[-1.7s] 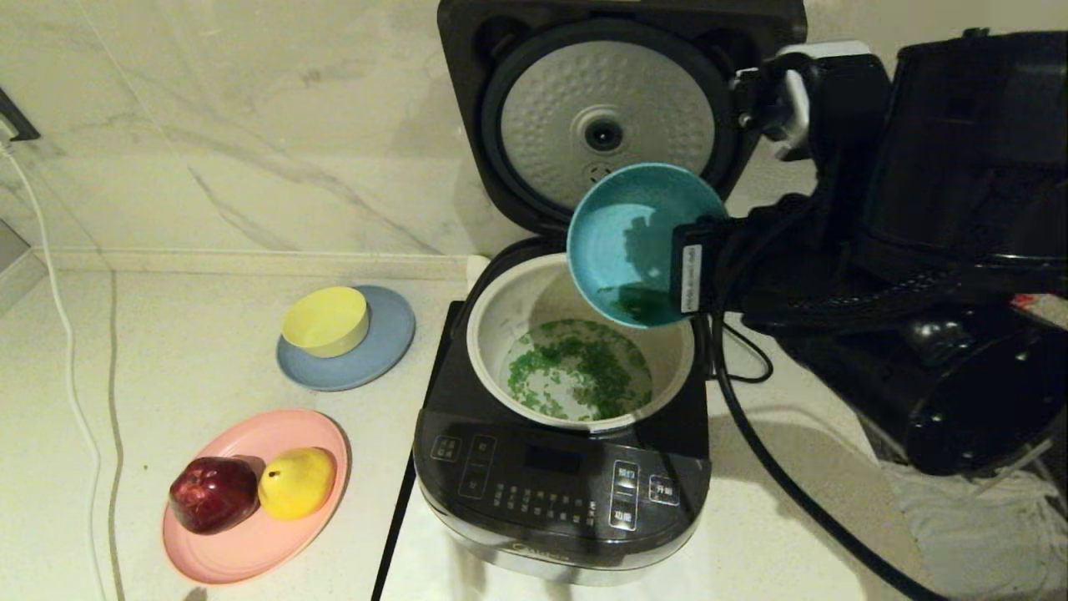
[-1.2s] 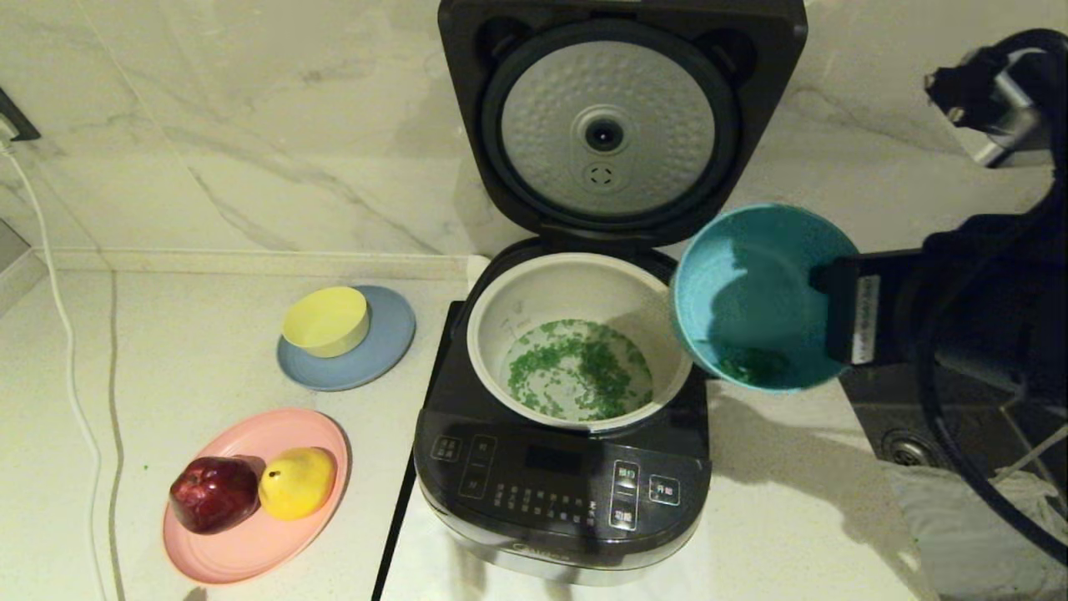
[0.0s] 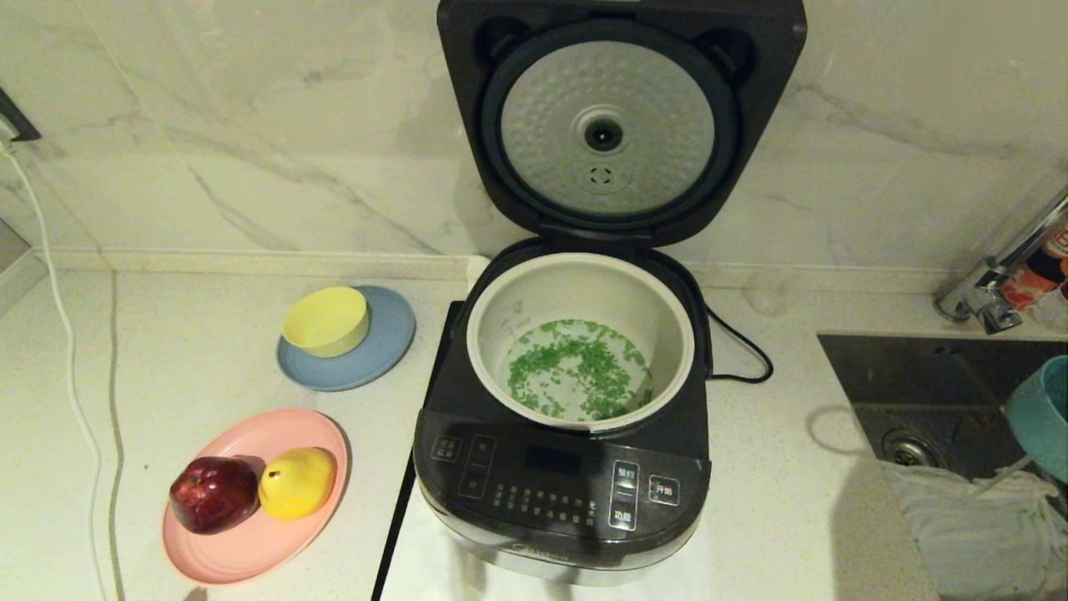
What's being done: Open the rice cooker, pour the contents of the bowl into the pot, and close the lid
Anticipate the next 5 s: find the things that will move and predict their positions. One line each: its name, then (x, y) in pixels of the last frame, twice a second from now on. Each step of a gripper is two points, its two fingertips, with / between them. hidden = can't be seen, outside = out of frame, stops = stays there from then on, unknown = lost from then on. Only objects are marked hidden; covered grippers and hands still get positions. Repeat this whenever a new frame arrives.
teal bowl: (1065, 419) hidden hidden hidden hidden hidden hidden hidden hidden hidden (890, 320)
robot's right gripper: outside outside outside outside outside outside outside outside outside (1009, 407)/(1012, 409) (911, 326)/(914, 327)

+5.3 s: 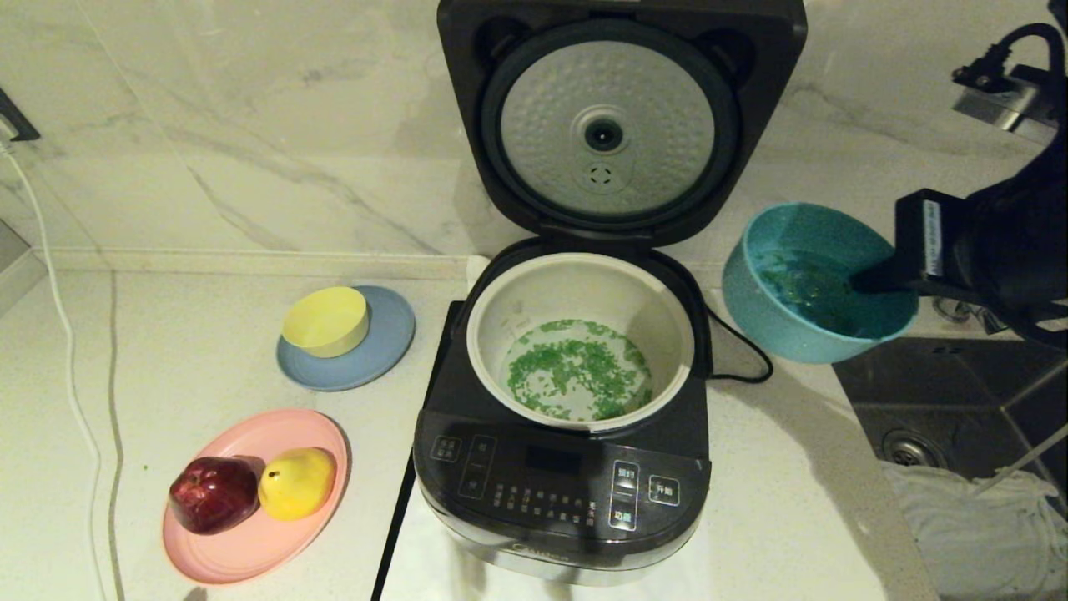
teal bowl: (819, 284) (698, 253) (637, 245) (623, 220) (604, 226) (589, 226) (576, 214) (571, 209) (571, 204) stops
robot's right gripper: (844, 288)/(847, 289) (733, 253)/(736, 253) (685, 238)/(689, 238) (671, 216)/(674, 217) (650, 229)/(653, 230) (632, 215)/(635, 215) (616, 203)/(620, 203) (611, 205)/(614, 204) (620, 182)/(624, 182) (629, 166)/(632, 166) (625, 170)/(629, 170)

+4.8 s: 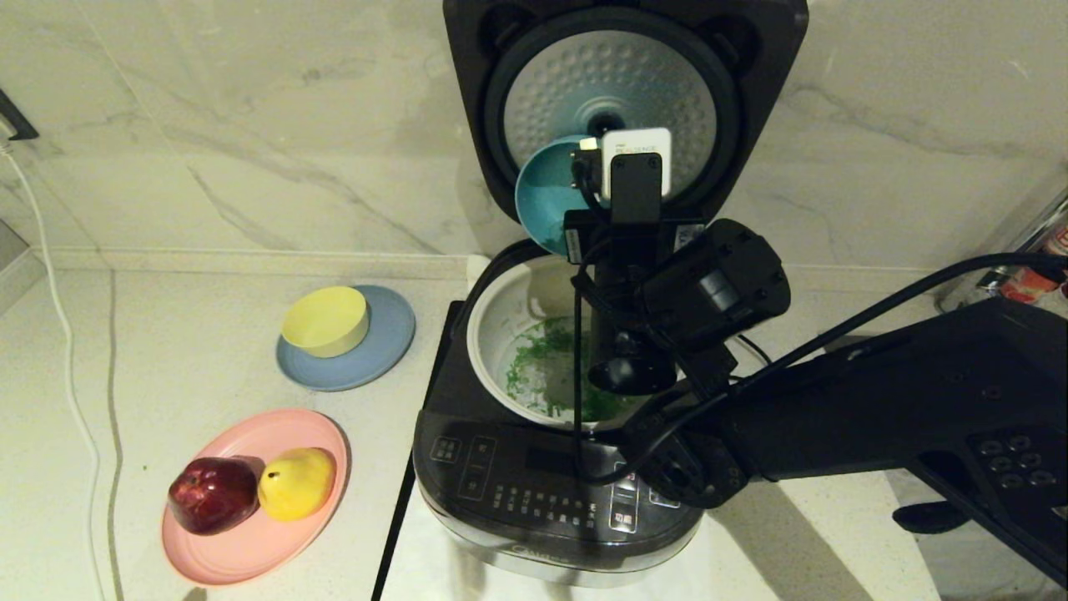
teal bowl: (572, 197) (573, 197) (579, 204) (627, 231) (676, 258) (729, 283) (831, 275) (844, 309) (885, 405) (887, 462) (853, 471)
robot's right gripper: (626, 169)/(629, 169) (626, 173)/(629, 173) (628, 178)/(632, 178) (656, 159)/(660, 159) (708, 174)/(712, 173) (789, 241)/(793, 240) (898, 232)/(903, 231) (890, 260)/(894, 259) (914, 399)/(917, 399) (920, 473)/(923, 474) (865, 474)/(868, 475)

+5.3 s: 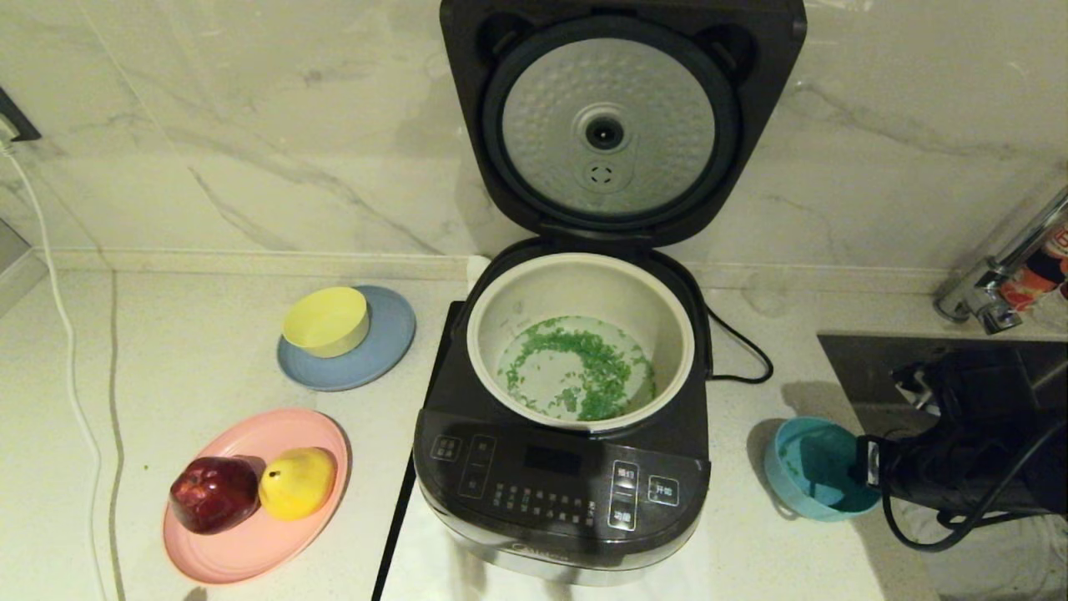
robot's right gripper: (847, 471)/(849, 472) (837, 462)/(854, 467) (834, 424)/(891, 444) (922, 384)/(965, 399) (1036, 388)/(1038, 389) (1055, 378)/(1057, 378) (1042, 349)/(1043, 349) (1027, 333)/(1029, 334) (1021, 316)/(1022, 316) (1007, 313)/(1009, 313) (987, 304)/(988, 304)

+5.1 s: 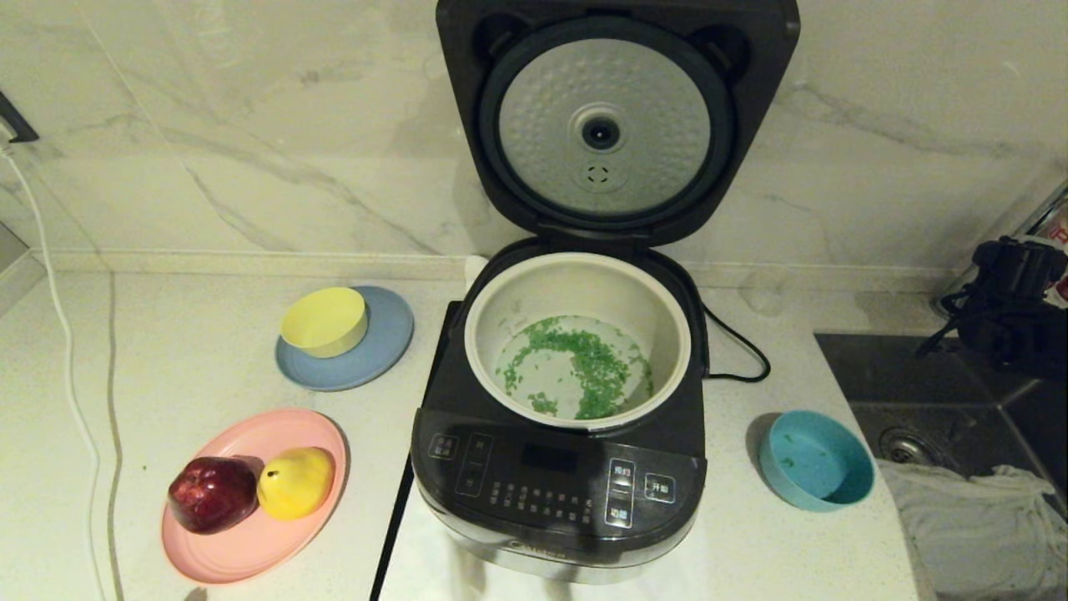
black rice cooker lid: (614, 110) (614, 110) (614, 110) (614, 110) (614, 110) (614, 110) (614, 110) (614, 110) (615, 110) (613, 125) (603, 167)
robot's right gripper: (986, 302)/(988, 302) (988, 297)/(989, 297) (1007, 259)/(1009, 260) (978, 162)/(980, 163) (894, 117)/(894, 118) (848, 107)/(848, 108) (792, 110)/(793, 111) (749, 108)/(750, 109) (717, 108)/(718, 109) (710, 119)/(710, 120) (706, 145)/(706, 146)

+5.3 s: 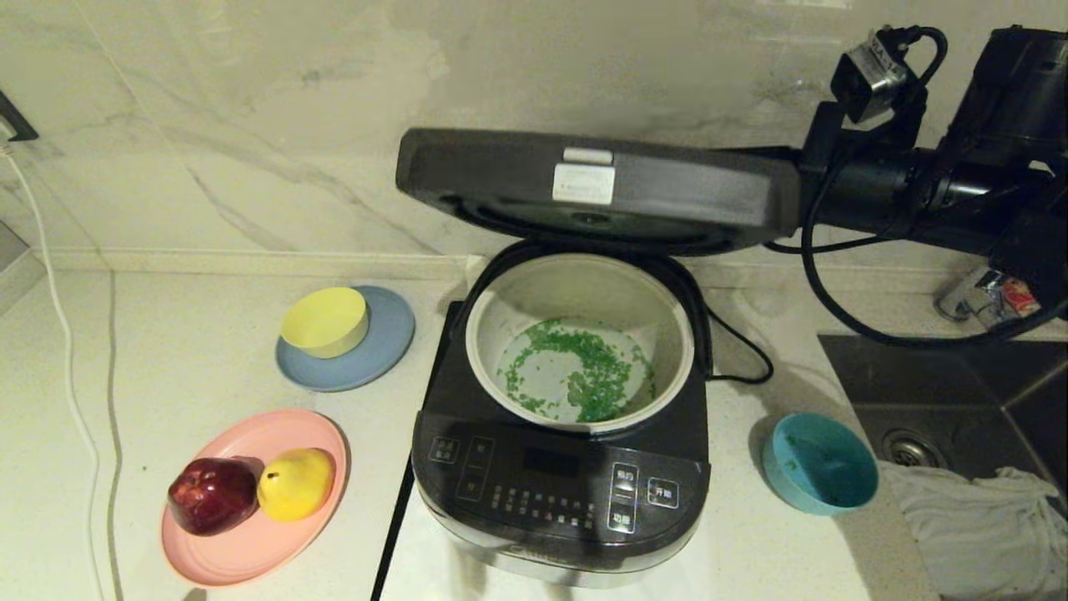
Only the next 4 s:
black rice cooker lid: (597, 190) (583, 276) (574, 329) (572, 339) stops
robot's right gripper: (688, 166)/(688, 167) (683, 246)/(683, 247) (664, 344)/(664, 344) (647, 384)/(648, 384) (633, 405)/(634, 405) (663, 353)/(663, 354) (710, 292)/(711, 293) (693, 391)/(694, 391) (656, 449)/(657, 449)

